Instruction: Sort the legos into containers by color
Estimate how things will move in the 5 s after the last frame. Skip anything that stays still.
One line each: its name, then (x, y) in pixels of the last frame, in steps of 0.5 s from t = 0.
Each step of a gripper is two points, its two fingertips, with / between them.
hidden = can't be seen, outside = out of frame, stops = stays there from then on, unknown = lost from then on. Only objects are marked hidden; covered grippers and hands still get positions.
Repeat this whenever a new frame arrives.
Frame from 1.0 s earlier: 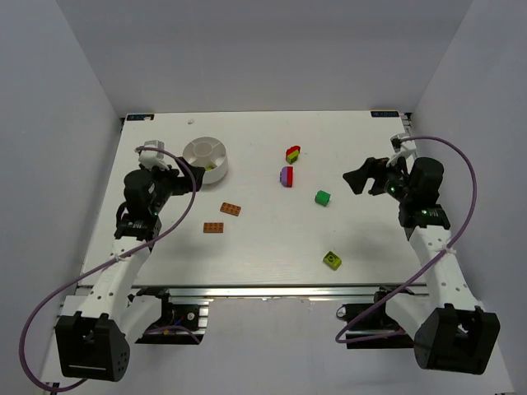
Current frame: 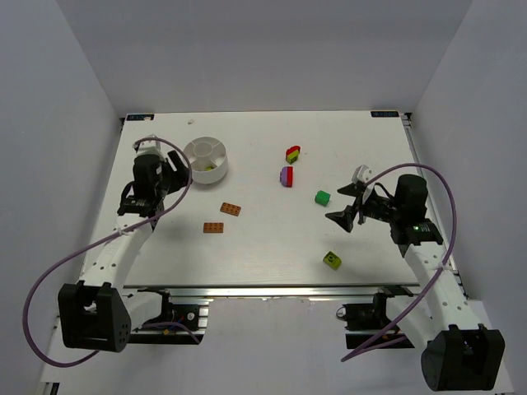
green, brown and purple lego stack: hidden hidden (145, 222) (148, 222) (161, 219) (175, 216) (176, 215) (176, 215) (176, 215) (176, 215) (185, 206)
robot's left gripper: (167, 178)/(188, 171) (152, 208)/(176, 198) (133, 224)/(157, 213) (133, 219)/(154, 212) (152, 217)/(172, 211) (170, 219)/(190, 215) (168, 221)/(188, 217) (161, 216)/(181, 208) (164, 213)/(184, 206) (168, 216)/(186, 209) (172, 212)/(184, 208)
robot's right gripper: (325, 213)/(336, 191) (316, 214)/(329, 193) (315, 216)/(328, 195) stops

